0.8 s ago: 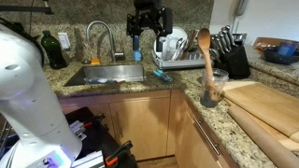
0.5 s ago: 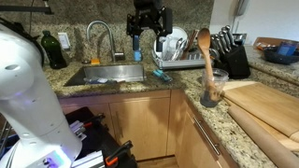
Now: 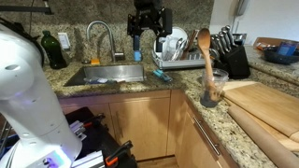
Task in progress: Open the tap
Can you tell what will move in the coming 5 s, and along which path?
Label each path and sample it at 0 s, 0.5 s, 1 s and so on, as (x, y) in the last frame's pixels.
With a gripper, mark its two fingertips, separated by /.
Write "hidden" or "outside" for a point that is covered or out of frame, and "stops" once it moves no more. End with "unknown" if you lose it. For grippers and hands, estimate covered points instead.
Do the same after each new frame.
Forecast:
gripper: (160, 52)/(138, 50) (132, 80)/(116, 74) (114, 78)/(99, 75) (111, 70)/(97, 70) (110, 60)/(97, 62) (117, 47)/(105, 49) (118, 45)/(107, 45) (125, 44)/(114, 45) (113, 59)/(102, 59) (123, 49)/(113, 49) (123, 47)/(113, 47)

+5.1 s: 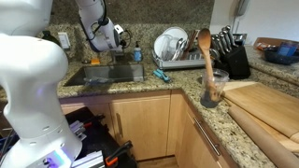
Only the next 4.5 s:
gripper: (123, 46)/(113, 46) (123, 44)/(113, 43) (126, 45)/(116, 44) (126, 48)/(116, 48) (127, 47)/(118, 47) (128, 48)/(119, 47) (131, 46)/(122, 46) (131, 45)/(122, 45) (139, 41)/(130, 44) (137, 41)/(128, 43)

